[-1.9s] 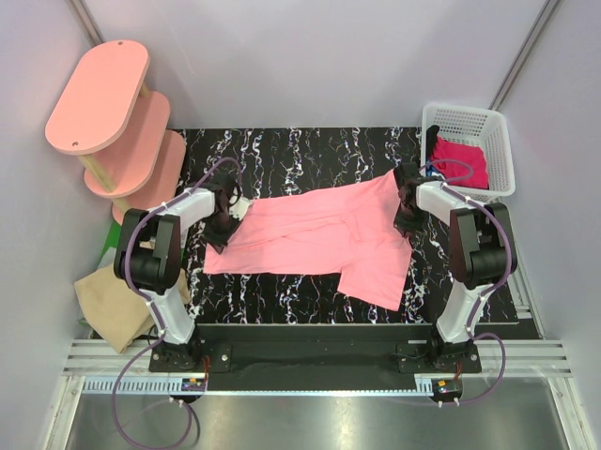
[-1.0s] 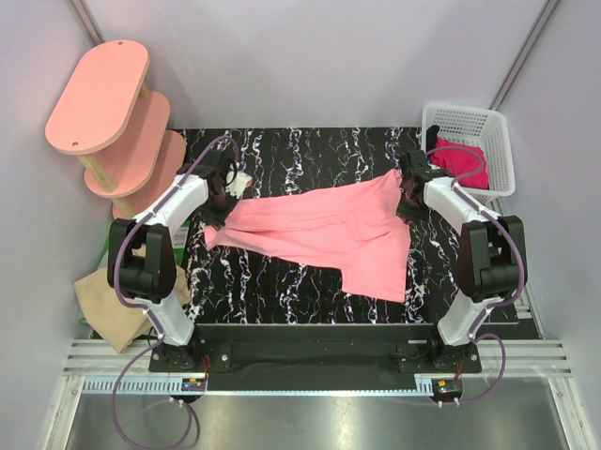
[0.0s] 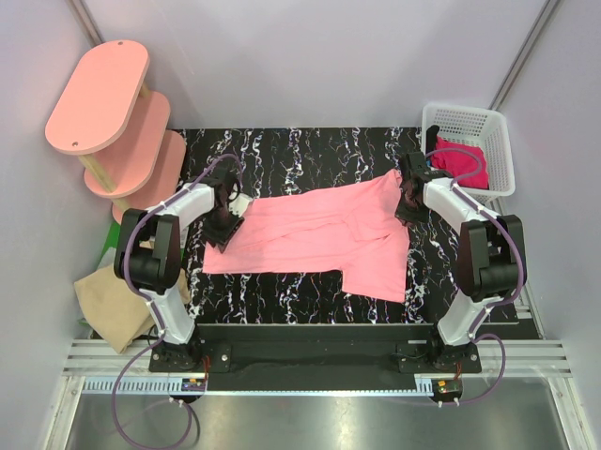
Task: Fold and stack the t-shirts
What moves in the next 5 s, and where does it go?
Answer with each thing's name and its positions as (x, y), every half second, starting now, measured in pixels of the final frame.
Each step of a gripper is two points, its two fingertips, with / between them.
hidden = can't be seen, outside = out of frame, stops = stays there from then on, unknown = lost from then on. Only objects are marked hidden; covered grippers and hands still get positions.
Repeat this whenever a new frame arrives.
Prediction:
robot's left gripper: (215, 246)/(223, 251) (219, 249)/(223, 251) (220, 250)/(224, 252) (222, 252)/(222, 252) (220, 228)/(220, 228) (219, 231)/(219, 231) (218, 231)/(218, 231) (218, 233)/(218, 233) stops

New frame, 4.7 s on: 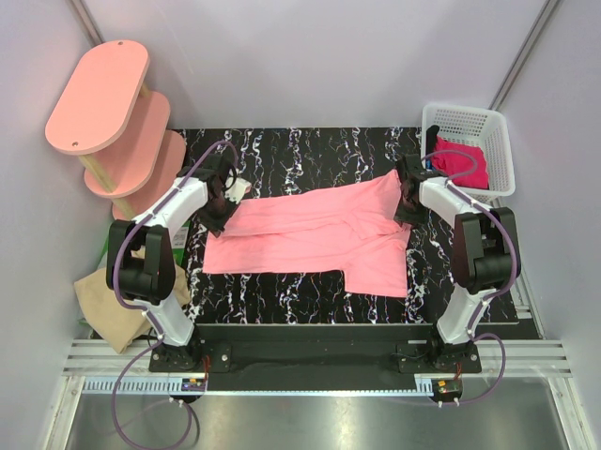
pink t-shirt: (320, 233) (320, 233) (335, 230) (349, 233) (319, 258) (303, 243) (306, 228) (307, 223) (314, 225) (330, 239) (318, 260)
robot's left gripper: (218, 235)/(218, 235) (218, 236)/(218, 236) (204, 180)/(204, 180) (137, 194)/(137, 194) (166, 188)/(166, 188) (196, 167)/(196, 167) (201, 160)/(201, 160) (198, 169)/(198, 169) (178, 158)/(178, 158) (131, 193)/(131, 193) (182, 180)/(182, 180)
robot's right gripper: (403, 225)/(411, 227) (407, 226)/(407, 226) (429, 154)/(429, 154) (507, 183)/(507, 183) (463, 145)/(463, 145) (409, 153)/(409, 153) (403, 146)/(403, 146) (408, 147)/(408, 147) (433, 143)/(433, 143) (515, 207)/(515, 207) (437, 113)/(437, 113)

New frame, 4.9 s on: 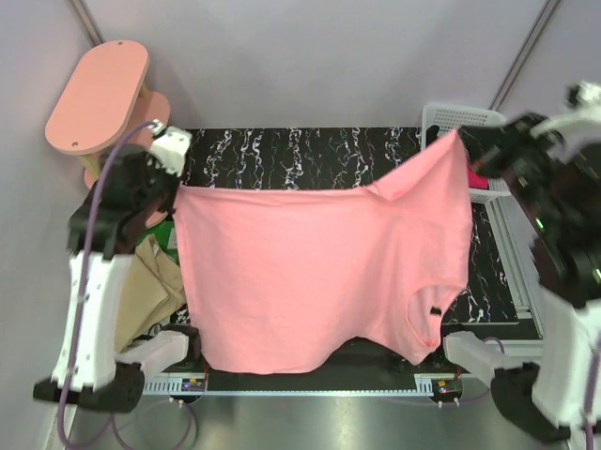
pink t-shirt: (321, 263) (306, 240) (314, 198) (313, 202) (310, 196) (312, 194) (327, 211) (325, 263) (315, 256) (309, 242) (308, 243)
robot's left gripper: (172, 185)/(172, 185) (199, 171)/(199, 171) (199, 173)/(199, 173) (199, 171)/(199, 171) (199, 148)/(199, 148) (203, 150)/(203, 150) (169, 166)/(169, 166) (163, 201)/(163, 201) (201, 189)/(201, 189) (209, 177)/(209, 177) (207, 178)/(207, 178)
robot's right gripper: (463, 125)/(463, 125) (407, 144)/(407, 144) (404, 139)/(404, 139) (402, 152)/(402, 152) (393, 133)/(393, 133) (390, 134)/(390, 134) (428, 162)/(428, 162) (462, 174)/(462, 174) (411, 147)/(411, 147) (401, 158)/(401, 158) (399, 158)/(399, 158)

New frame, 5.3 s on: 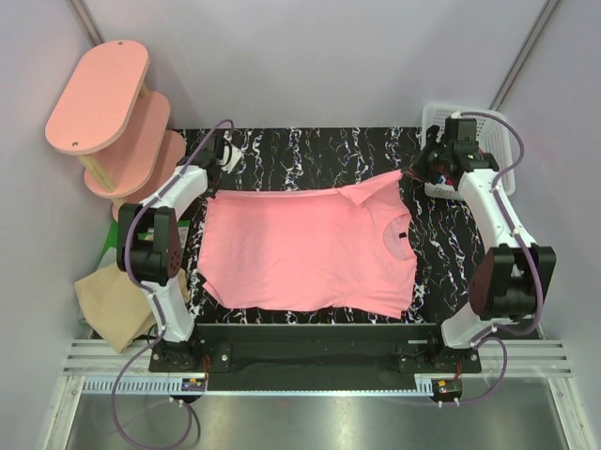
robot's left gripper: (202, 192)/(202, 192) (203, 206)/(203, 206) (202, 227)/(204, 228) (205, 209)/(224, 222) (313, 222)/(321, 245) (328, 220)/(338, 241) (340, 235)/(353, 253) (350, 257)/(365, 271) (347, 253)/(360, 260) (338, 245)/(350, 257) (358, 248)/(361, 260)
robot's right gripper: (404, 171)/(404, 171) (405, 199)/(405, 199) (404, 220)/(404, 220) (398, 229)/(398, 229) (397, 230)/(397, 230) (396, 228)/(396, 228) (396, 224)/(396, 224) stops

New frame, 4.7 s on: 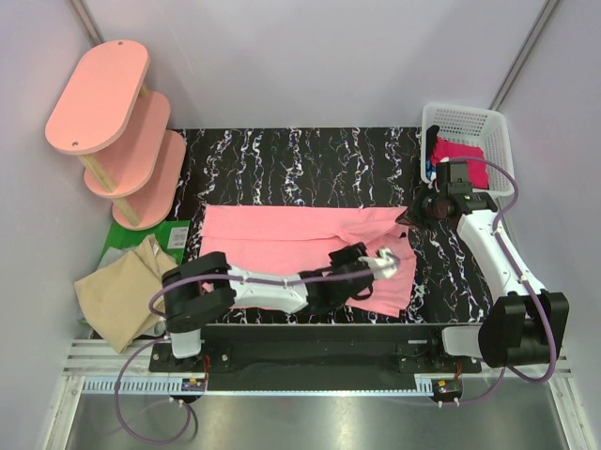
robot's left gripper: (347, 247)/(356, 261) (360, 243)/(364, 255) (355, 245)/(358, 254) (352, 242)/(352, 242) (353, 233)/(353, 233) (352, 242)/(356, 253) (363, 242)/(367, 253) (359, 233)/(363, 244) (357, 227)/(360, 234) stops

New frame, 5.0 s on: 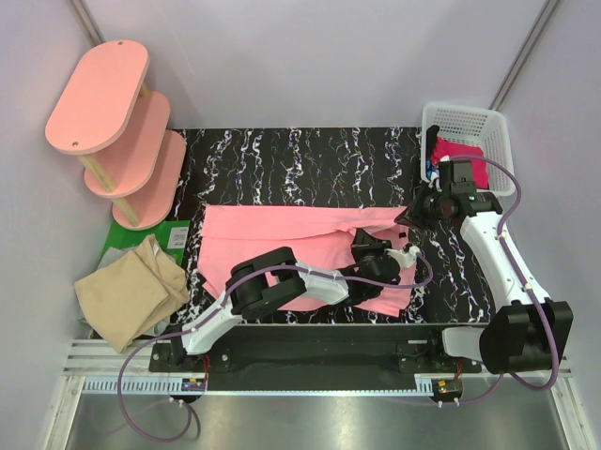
robot's left gripper: (359, 230)/(359, 230) (354, 229)/(354, 229) (344, 237)/(344, 237) (341, 247)/(341, 247) (330, 247)/(330, 248) (304, 188)/(326, 214) (243, 205)/(267, 225) (231, 215)/(254, 234) (228, 210)/(251, 226) (222, 208)/(247, 223) (217, 211)/(241, 224)
robot's right gripper: (397, 220)/(397, 220) (397, 220)/(397, 220) (397, 221)/(397, 221) (396, 236)/(396, 236) (385, 248)/(400, 258) (386, 228)/(396, 234) (389, 219)/(395, 224) (399, 214)/(404, 217) (397, 212)/(402, 214) (398, 195)/(405, 198) (380, 218)/(390, 219)

